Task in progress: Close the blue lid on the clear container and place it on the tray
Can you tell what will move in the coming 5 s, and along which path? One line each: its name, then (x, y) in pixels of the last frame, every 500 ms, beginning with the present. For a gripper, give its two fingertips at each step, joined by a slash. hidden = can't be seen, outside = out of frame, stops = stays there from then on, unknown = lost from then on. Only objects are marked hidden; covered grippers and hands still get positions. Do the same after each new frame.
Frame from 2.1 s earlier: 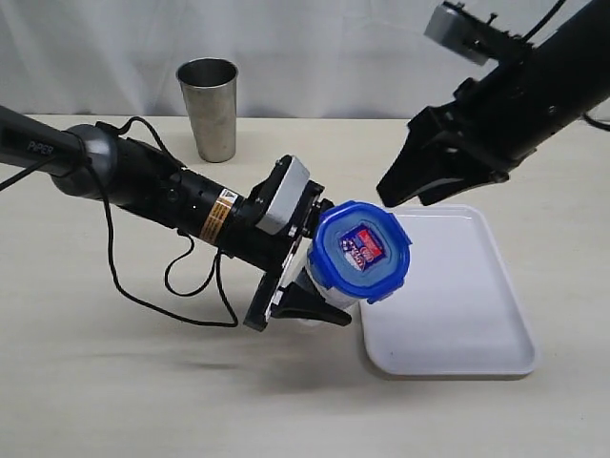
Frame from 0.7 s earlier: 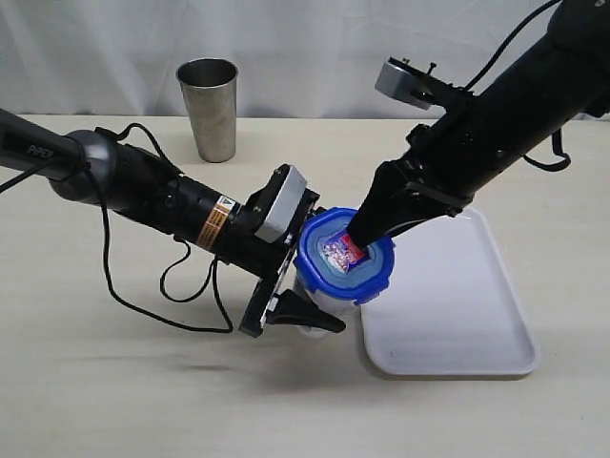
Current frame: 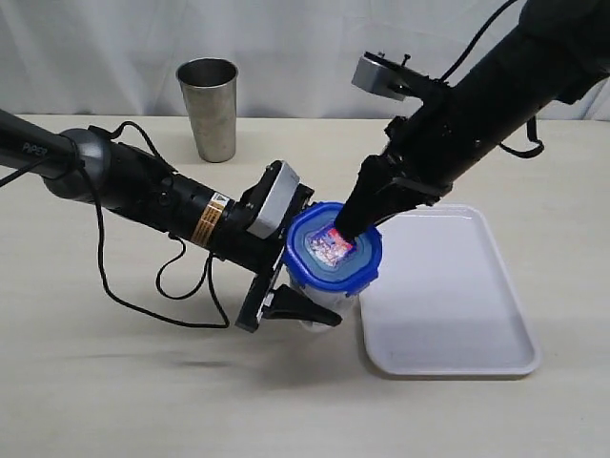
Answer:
clear container with blue lid: (332, 261) (356, 181) (406, 193) (456, 204) (473, 198) (483, 188) (484, 185) (457, 212) (457, 231) stops
robot's left gripper: (365, 257)/(345, 321) (384, 171)/(392, 230) (482, 199)/(502, 251) (474, 207)/(483, 266) (449, 187)/(409, 224) (448, 190)/(403, 220) (486, 134)/(502, 197) (471, 201)/(495, 240) (466, 222)/(485, 268) (467, 224)/(484, 273) (460, 226)/(480, 280)
robot's right gripper: (338, 230)/(358, 222) (403, 64)/(441, 47) (502, 1)/outside outside outside outside outside outside outside stops

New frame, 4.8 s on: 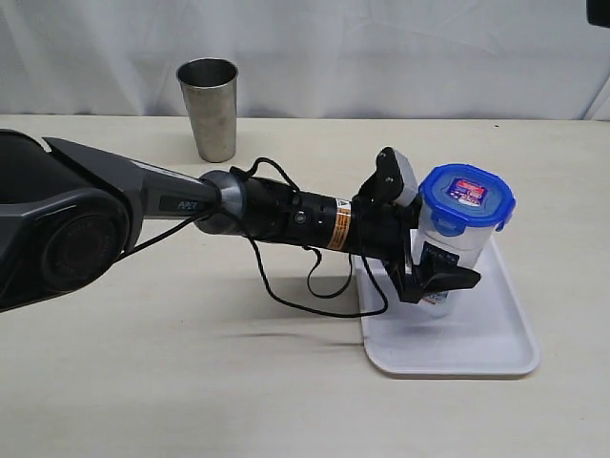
clear container with blue lid: (458, 233) (448, 229) (442, 227) stops
robot's left gripper: (462, 225)/(482, 279) (424, 217)/(430, 270) (368, 201)/(370, 241) (339, 125)/(339, 125) outside outside outside outside outside outside outside

